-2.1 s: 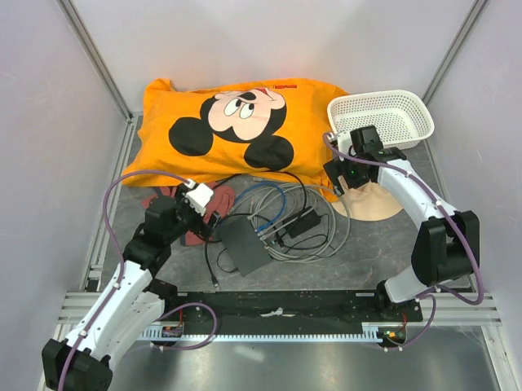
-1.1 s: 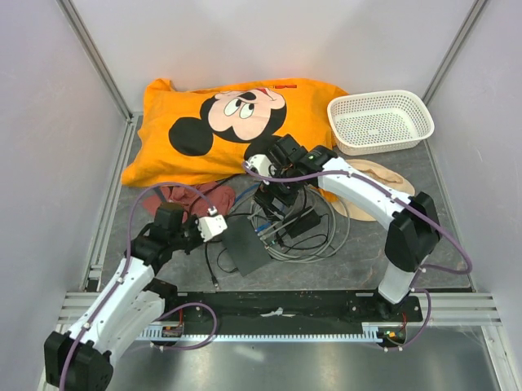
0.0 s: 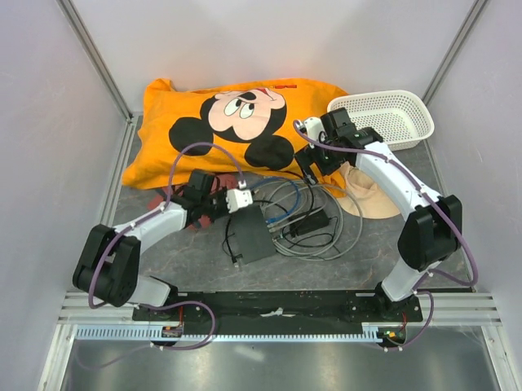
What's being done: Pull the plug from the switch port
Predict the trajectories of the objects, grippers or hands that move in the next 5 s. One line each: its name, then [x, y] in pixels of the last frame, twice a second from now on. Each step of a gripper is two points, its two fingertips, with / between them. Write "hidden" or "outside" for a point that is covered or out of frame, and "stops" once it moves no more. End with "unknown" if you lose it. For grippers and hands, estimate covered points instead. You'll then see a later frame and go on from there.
black ethernet cable: [258, 209] [261, 211] [261, 211] [258, 210] [249, 207] stops
robot's left gripper: [229, 208]/[229, 208] [216, 178]/[231, 202] [229, 230]/[231, 249] [236, 248]/[236, 266] [235, 257]/[236, 271] [238, 256]/[239, 268] [240, 261]/[240, 272] [237, 253]/[239, 264] [238, 254]/[240, 262] [236, 249]/[240, 256] [238, 250]/[241, 257]
robot's right gripper: [306, 181]/[326, 166] [302, 199]/[318, 181] [274, 191]/[290, 176] [258, 210]/[270, 195] [251, 219]/[262, 203] [252, 226]/[264, 209] [252, 226]/[263, 208] [251, 226]/[263, 208] [251, 224]/[263, 206] [250, 220]/[262, 202] [250, 220]/[262, 201]

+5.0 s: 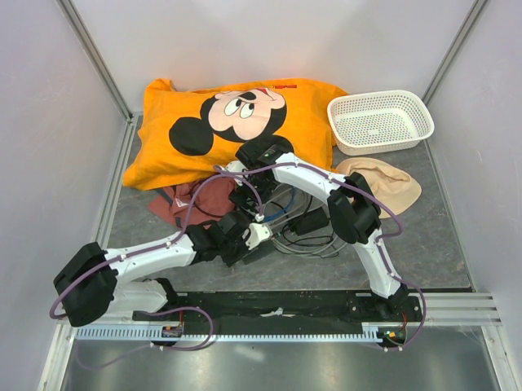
dark grey network switch: [251, 235] [250, 231] [250, 231] [250, 231] [250, 232] [246, 234] [245, 238] [240, 234] [237, 228] stops
robot's left gripper: [238, 250]/[242, 257] [241, 253]/[242, 255] [242, 253]/[243, 255] [241, 254]/[241, 256] [241, 253]/[241, 255] [235, 262]/[236, 264] [229, 256]/[229, 258] [215, 258]/[216, 259] [218, 243]/[219, 245] [219, 242]/[220, 243] [216, 245]/[217, 247]
robot's right gripper: [250, 220]/[262, 201] [251, 215]/[263, 197] [251, 215]/[263, 198] [252, 215]/[265, 198] [252, 215]/[266, 198] [254, 218]/[267, 201] [254, 217]/[268, 200] [263, 217]/[276, 199] [243, 211]/[247, 206] [243, 230]/[244, 229] [241, 232]/[241, 232]

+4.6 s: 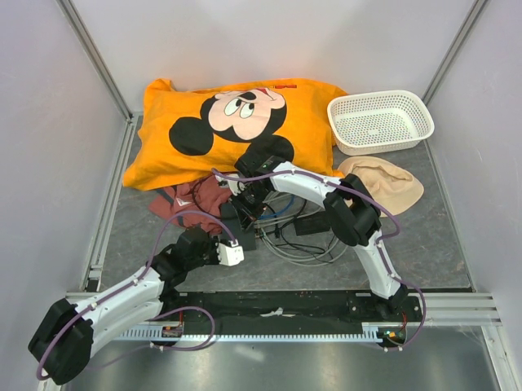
dark grey network switch: [238, 227] [234, 230] [228, 235] [224, 238] [238, 223] [240, 222] [241, 222] [238, 225] [241, 226] [249, 227] [248, 228]
robot's left gripper: [219, 242]/[220, 243] [214, 247]/[214, 249] [211, 248]/[212, 250] [202, 257]/[202, 259] [221, 239]/[221, 240] [224, 238]/[225, 240] [224, 238]/[224, 240] [218, 238]/[218, 239] [206, 243]/[206, 245] [194, 245]/[195, 247] [184, 244]/[185, 245]
robot's right gripper: [243, 230]/[244, 230] [241, 232]/[241, 232] [241, 231]/[241, 231] [240, 232]/[240, 232] [235, 211]/[247, 201] [222, 216]/[239, 199] [222, 218]/[239, 199] [224, 217]/[242, 199] [226, 215]/[244, 199] [234, 214]/[251, 196] [248, 184]/[267, 165]

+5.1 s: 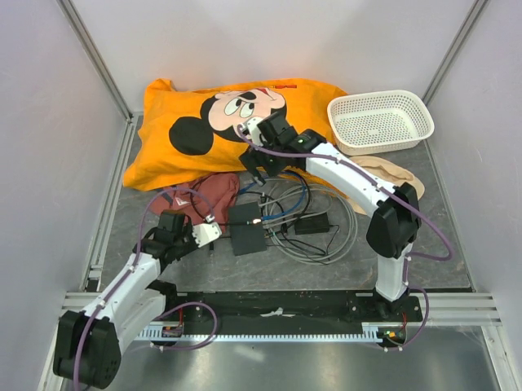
dark grey network switch: [247, 229] [247, 229] [247, 229] [247, 229] [248, 229] [250, 227] [254, 242] stops
coiled grey ethernet cable: [311, 223] [311, 223] [311, 223] [311, 223] [311, 223] [312, 225] [313, 233] stops
blue ethernet cable: [279, 195] [279, 195] [279, 195] [279, 195] [279, 195] [280, 195] [282, 204] stops
black power adapter: [312, 223] [312, 223] [312, 223] [312, 223] [312, 223] [312, 223] [315, 233] stops
robot's left gripper: [185, 241]/[187, 244] [174, 202]/[187, 228] [216, 185]/[230, 201] [223, 203]/[235, 211] [224, 215]/[224, 215] [229, 213]/[229, 213] [239, 188]/[239, 188] [239, 204]/[239, 204] [244, 230]/[244, 230] [241, 239]/[241, 239] [242, 246]/[242, 246]
robot's right gripper: [255, 179]/[275, 162] [282, 138]/[305, 130] [275, 152]/[294, 142] [261, 187]/[270, 180] [264, 191]/[266, 189] [269, 192]/[270, 192] [280, 211]/[280, 210] [275, 194]/[281, 187] [263, 216]/[266, 212] [261, 219]/[265, 216] [261, 219]/[265, 217]

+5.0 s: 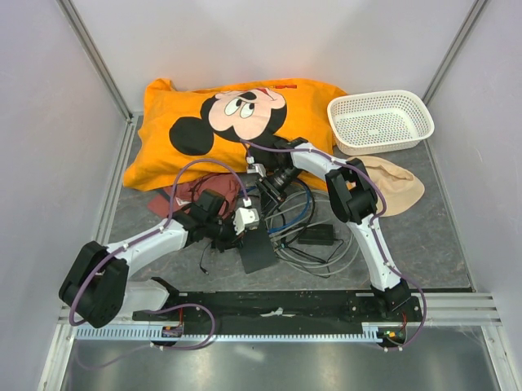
robot's right gripper: [262, 218]/[265, 217] [264, 218]/[266, 217] [265, 218]/[267, 217] [264, 219]/[266, 218] [265, 219]/[265, 219] [266, 218]/[266, 218] [270, 217]/[271, 216] [275, 213]/[275, 212] [296, 192]/[296, 192] [291, 189]/[294, 185] [272, 189]/[280, 180]

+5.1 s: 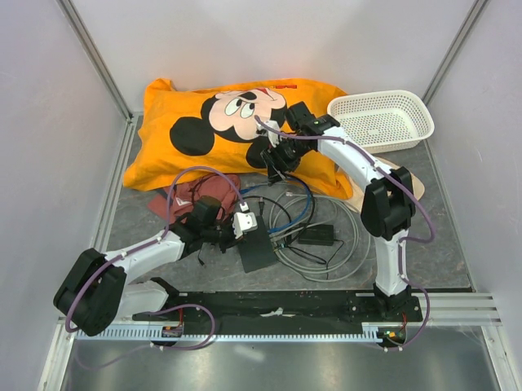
robot's right gripper: [269, 184]/[277, 173] [264, 197]/[270, 191] [272, 216]/[276, 213] [271, 228]/[274, 225] [263, 223]/[267, 220] [273, 225]/[279, 222] [271, 227]/[276, 224] [270, 231]/[273, 229] stops

